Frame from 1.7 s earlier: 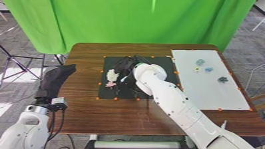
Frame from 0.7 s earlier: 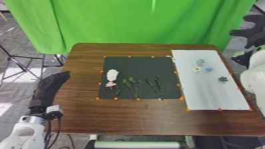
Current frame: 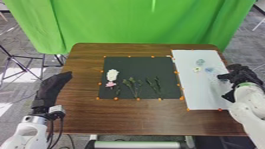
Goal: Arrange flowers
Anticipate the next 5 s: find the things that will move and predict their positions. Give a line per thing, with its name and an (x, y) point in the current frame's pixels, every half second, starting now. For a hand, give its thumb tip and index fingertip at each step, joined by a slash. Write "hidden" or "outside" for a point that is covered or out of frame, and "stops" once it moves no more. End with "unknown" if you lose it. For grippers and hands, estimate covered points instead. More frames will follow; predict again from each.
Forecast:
dark blue-purple flower: (223, 79) (199, 72) (175, 64) (150, 57) (141, 62) (131, 67) (121, 72) (125, 74) (129, 75) stops
left hand: (71, 77)/(71, 72) (64, 75)/(64, 70) (58, 73)/(57, 68) (51, 72)/(51, 66) (55, 71)/(54, 65) (59, 70)/(57, 64) (63, 70)/(60, 62) (64, 69)/(62, 62) (55, 70)/(54, 63) (57, 70)/(55, 63) (61, 70)/(59, 64)
right hand: (218, 77)/(227, 68) (195, 71)/(202, 63) (173, 65)/(177, 59) (150, 59)/(152, 55) (141, 64)/(141, 60) (131, 70)/(131, 65) (122, 75)/(120, 70) (125, 76)/(122, 73) (129, 77)/(126, 74) (128, 78)/(125, 76) (129, 64)/(127, 59)

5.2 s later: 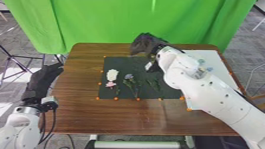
small white flower: hidden hidden hidden (198, 70) hidden (155, 62) (141, 67) (138, 72) (139, 74) (139, 76) (140, 77)
right hand: (131, 54)/(130, 48) (178, 50)/(184, 43) (187, 66)/(192, 60) (194, 73)/(196, 68) (192, 72)/(192, 67) (162, 64)/(161, 60) (139, 67)/(138, 63) (136, 72)/(135, 69) (137, 74)/(135, 71) (148, 70)/(148, 67) (166, 61)/(169, 57)

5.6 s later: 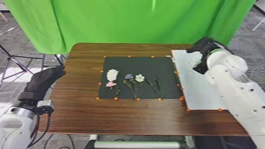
light blue flower: hidden (209, 70) (209, 70) (194, 65) (180, 61) (161, 61) (151, 70) (152, 76) stops
left hand: (65, 73)/(64, 67) (65, 74)/(65, 67) (66, 74)/(65, 67) (66, 74)/(66, 68) (66, 74)/(66, 68) (67, 74)/(67, 68) (69, 76)/(69, 70) (70, 76)/(70, 70) stops
right hand: (187, 51)/(194, 45) (203, 64)/(212, 58) (207, 70)/(210, 65) (193, 66)/(196, 61) (179, 61)/(181, 56) (161, 62)/(162, 57) (151, 71)/(151, 65) (152, 76)/(151, 71) (153, 75)/(151, 69) (162, 72)/(162, 65) (177, 68)/(180, 60)

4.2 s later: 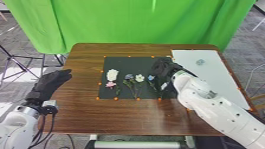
pale teal flower: (200, 62) (200, 62) (200, 62) (200, 62) (200, 62) (199, 59) (185, 64) (174, 71) (169, 78) (167, 80) (166, 81)
right hand: (154, 75)/(152, 68) (168, 70)/(169, 63) (183, 66)/(187, 57) (192, 64)/(198, 56) (195, 67)/(198, 60) (195, 59)/(198, 55) (183, 62)/(187, 59) (173, 69)/(177, 66) (168, 75)/(172, 72) (169, 77)/(172, 71) (173, 77)/(174, 66)

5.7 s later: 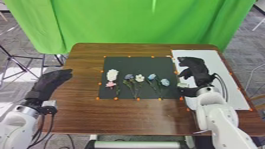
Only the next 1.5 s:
left hand: (72, 75)/(72, 70) (67, 72)/(66, 66) (63, 70)/(61, 62) (65, 68)/(61, 61)
right hand: (179, 76)/(178, 58) (203, 64)/(189, 46) (227, 51)/(201, 34) (232, 55)/(209, 39)

